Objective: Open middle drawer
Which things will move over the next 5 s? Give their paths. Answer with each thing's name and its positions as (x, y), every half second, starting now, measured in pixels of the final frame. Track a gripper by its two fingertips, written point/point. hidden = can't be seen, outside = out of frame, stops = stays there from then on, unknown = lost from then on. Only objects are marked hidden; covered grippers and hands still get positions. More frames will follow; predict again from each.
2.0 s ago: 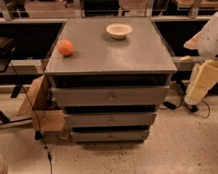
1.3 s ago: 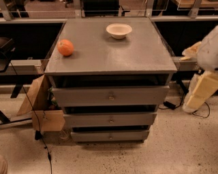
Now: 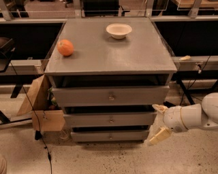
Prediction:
robot gripper: (153, 106)/(149, 144) (150, 106)/(146, 144) (142, 112)/(138, 146) (136, 117)/(132, 147) (135, 115)/(127, 143) (134, 114)/(123, 139) (131, 111)/(120, 136) (129, 109)/(117, 134) (129, 108)/(116, 133) (129, 109)/(116, 131) (128, 110)/(118, 127)

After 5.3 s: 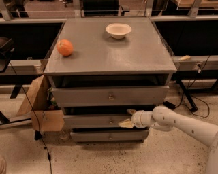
robot gripper: (127, 111)/(119, 124) (126, 112)/(120, 122) (125, 112)/(121, 120) (124, 113)/(122, 118) (124, 113)/(122, 119) (124, 114)/(119, 123) (127, 112)/(118, 130) (129, 110)/(119, 136) (129, 111)/(120, 137) (128, 114)/(121, 136) (127, 117)/(123, 131)

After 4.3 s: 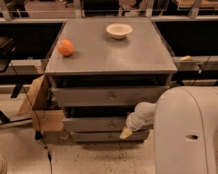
gray wooden drawer: (111, 120) (111, 121) (111, 122) (111, 123) (111, 123) (111, 124) (111, 125) stops
robot gripper: (128, 112)/(121, 138) (127, 116)/(122, 132) (127, 119)/(124, 127) (126, 121)/(124, 129) (124, 124)/(123, 130) (124, 127)/(124, 132) (124, 128)/(124, 134) (126, 128)/(126, 138) (128, 122)/(128, 145) (129, 119)/(129, 150) (132, 122)/(132, 151)

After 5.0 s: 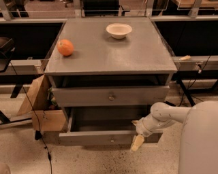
gray wooden drawer: (111, 126) (111, 127) (111, 128) (111, 129) (111, 129) (111, 129) (111, 129) (111, 130) (111, 130) stops
robot gripper: (132, 122)/(132, 151) (131, 127)/(130, 147) (131, 132)/(130, 145) (131, 135)/(132, 146) (131, 134)/(133, 151) (131, 131)/(140, 162) (133, 132)/(142, 165) (134, 134)/(142, 166) (135, 135)/(138, 161) (135, 137)/(137, 153) (135, 137)/(136, 150)

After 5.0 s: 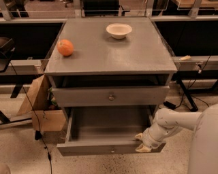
robot gripper: (135, 137)/(136, 150) (134, 137)/(135, 150) (133, 137)/(134, 150) (132, 138)/(133, 152) (132, 138)/(136, 159) (133, 137)/(141, 168) (134, 135)/(141, 170) (136, 133)/(140, 169) (136, 135)/(139, 164) (136, 137)/(136, 155) (136, 139)/(135, 151)

